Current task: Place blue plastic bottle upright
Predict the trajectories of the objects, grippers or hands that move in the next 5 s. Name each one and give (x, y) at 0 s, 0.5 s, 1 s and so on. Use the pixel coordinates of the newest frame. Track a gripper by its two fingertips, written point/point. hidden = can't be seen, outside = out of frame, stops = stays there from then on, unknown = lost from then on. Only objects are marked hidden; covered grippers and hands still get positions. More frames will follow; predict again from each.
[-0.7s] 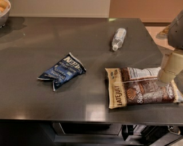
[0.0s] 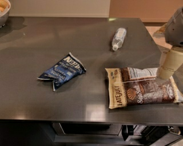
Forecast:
robot gripper: (154, 35)/(159, 81) (145, 30)/(154, 70) (137, 26)/(148, 62) (129, 23)/(143, 55) (121, 23)/(139, 52) (113, 26)/(136, 52) (107, 31)/(135, 51) (102, 37)/(133, 51) (101, 39)/(131, 50) (101, 40)/(131, 49) (104, 41)/(128, 48)

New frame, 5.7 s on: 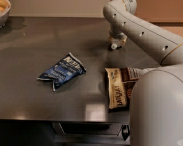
clear plastic bottle with blue label: (118, 38) (118, 35) (118, 33) (117, 31) (114, 30) (110, 31) (108, 31) (106, 37) (105, 40) (105, 43) (105, 46)
robot gripper: (110, 43)/(122, 46) (109, 39)/(120, 44) (108, 35)/(119, 41) (106, 31)/(116, 39) (104, 27)/(112, 38) (102, 24)/(106, 37) (102, 23)/(102, 37) (101, 27)/(99, 39) (101, 31)/(99, 42) (101, 34)/(99, 44) (102, 37)/(99, 46)

